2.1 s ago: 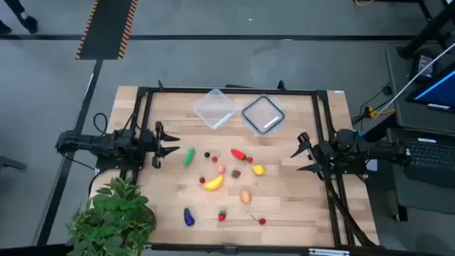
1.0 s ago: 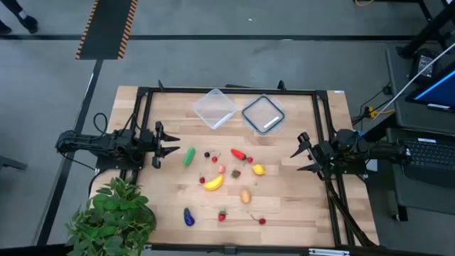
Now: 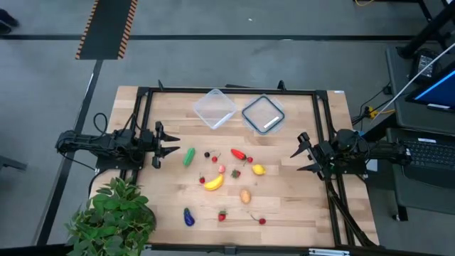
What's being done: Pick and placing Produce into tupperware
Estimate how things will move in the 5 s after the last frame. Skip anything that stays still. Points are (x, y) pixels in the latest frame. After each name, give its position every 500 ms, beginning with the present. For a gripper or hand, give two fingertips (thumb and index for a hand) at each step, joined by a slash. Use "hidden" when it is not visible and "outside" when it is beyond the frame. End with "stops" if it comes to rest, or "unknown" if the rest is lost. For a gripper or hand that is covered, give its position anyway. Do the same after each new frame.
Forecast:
robot's left gripper: (181, 140)/(180, 147) (181, 140)/(180, 147) (181, 140)/(180, 147) (181, 140)/(180, 147) (181, 140)/(180, 147) (181, 140)/(180, 147) (181, 140)/(180, 147) (181, 140)/(180, 147) (181, 140)/(180, 147) (181, 134)/(181, 141) (188, 138)/(189, 143)
robot's right gripper: (297, 170)/(290, 158) (297, 170)/(290, 158) (297, 170)/(290, 158) (297, 170)/(290, 158) (297, 170)/(290, 158) (297, 170)/(290, 158) (297, 170)/(290, 158) (297, 170)/(290, 158) (296, 166)/(289, 155) (286, 149)/(285, 138) (276, 145)/(276, 136)

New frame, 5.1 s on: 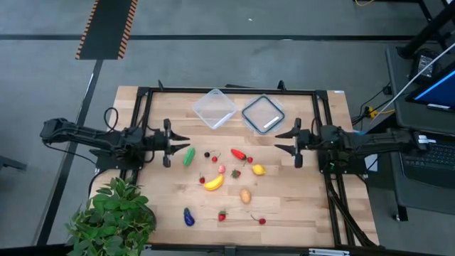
robot's left gripper: (191, 141)/(191, 145) (203, 147)/(203, 148) (206, 146)/(206, 150) (204, 145)/(204, 151) (201, 144)/(201, 149) stops
robot's right gripper: (274, 145)/(274, 138) (271, 144)/(271, 142) (265, 157)/(265, 146) (258, 164)/(260, 153) (258, 167)/(261, 157) (260, 171)/(263, 162) (258, 175)/(262, 165) (257, 175)/(260, 166) (257, 177)/(261, 167) (261, 179)/(265, 169) (260, 179)/(263, 169)

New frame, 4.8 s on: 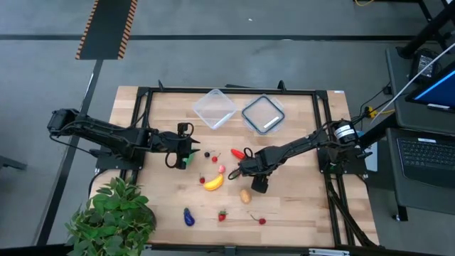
robot's left gripper: (200, 143)/(200, 149) (200, 143)/(200, 149) (200, 143)/(200, 149) (200, 143)/(200, 149) (200, 143)/(200, 149) (200, 143)/(200, 149) (200, 144)/(200, 148) (193, 139)/(194, 141) (184, 143)/(184, 143) stops
robot's right gripper: (261, 179)/(264, 169) (265, 178)/(267, 168) (264, 178)/(266, 168) (262, 179)/(264, 169) (261, 178)/(263, 169) (257, 176)/(259, 167) (250, 170)/(253, 161) (248, 157)/(251, 148) (247, 156)/(248, 146) (253, 160)/(252, 150) (260, 164)/(257, 154)

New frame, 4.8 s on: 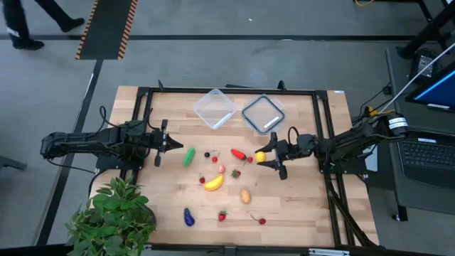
yellow lemon: (260, 157) (257, 151) (253, 144) (250, 137) (234, 127) (221, 116) (216, 108) (214, 102) (213, 97) stops
human hand: outside outside outside outside outside outside (230, 245)/(239, 243) (229, 237)/(239, 235) (227, 231)/(240, 229) stops
robot's right gripper: (257, 163)/(255, 153) (261, 166)/(258, 156) (256, 147)/(256, 137) (243, 142)/(245, 132) (228, 132)/(229, 123) (219, 123)/(218, 114) (214, 112)/(213, 104) (214, 106)/(213, 98) (214, 103)/(213, 95) (212, 100)/(212, 92) (212, 103)/(212, 96)

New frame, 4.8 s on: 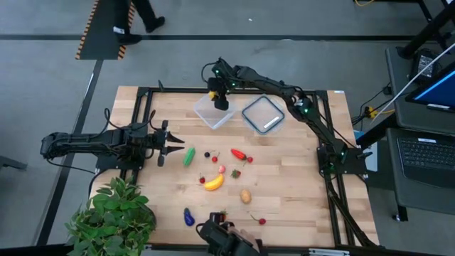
yellow lemon: (213, 95) (214, 98) (214, 101) (209, 106) stops
human hand: (228, 229)/(241, 230) (230, 231)/(241, 234) (231, 232)/(241, 236) (231, 233)/(241, 238) (232, 237)/(243, 241) outside outside outside outside outside outside
robot's left gripper: (185, 143)/(185, 148) (185, 143)/(185, 148) (185, 143)/(185, 148) (185, 143)/(185, 148) (185, 143)/(185, 148) (185, 144)/(185, 147) (185, 145)/(185, 147) (184, 148)/(184, 149) (184, 154)/(184, 154) (185, 150)/(185, 152) (186, 148)/(185, 148)
robot's right gripper: (213, 101)/(214, 93) (214, 105)/(215, 98) (214, 108)/(215, 100) (213, 107)/(214, 99) (218, 101)/(218, 99) (221, 111)/(221, 111) (224, 112)/(224, 112) (227, 114)/(227, 114) (222, 129)/(222, 129) (242, 131)/(241, 130) (253, 135)/(253, 134)

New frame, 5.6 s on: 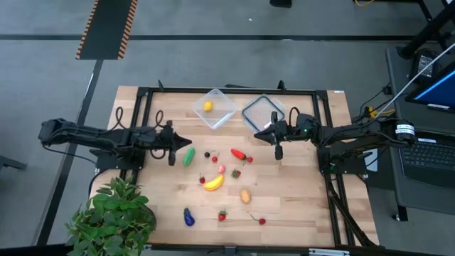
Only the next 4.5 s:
robot's left gripper: (193, 142)/(193, 142) (200, 148)/(200, 148) (196, 157)/(196, 158) (182, 156)/(187, 161) (183, 156)/(189, 161) (183, 158)/(188, 164) (189, 160)/(195, 166) (185, 171)/(190, 177) (185, 174)/(187, 182) (189, 162)/(188, 170)
robot's right gripper: (254, 136)/(254, 135) (254, 139)/(254, 138) (255, 142)/(255, 142) (255, 145)/(255, 144) stops

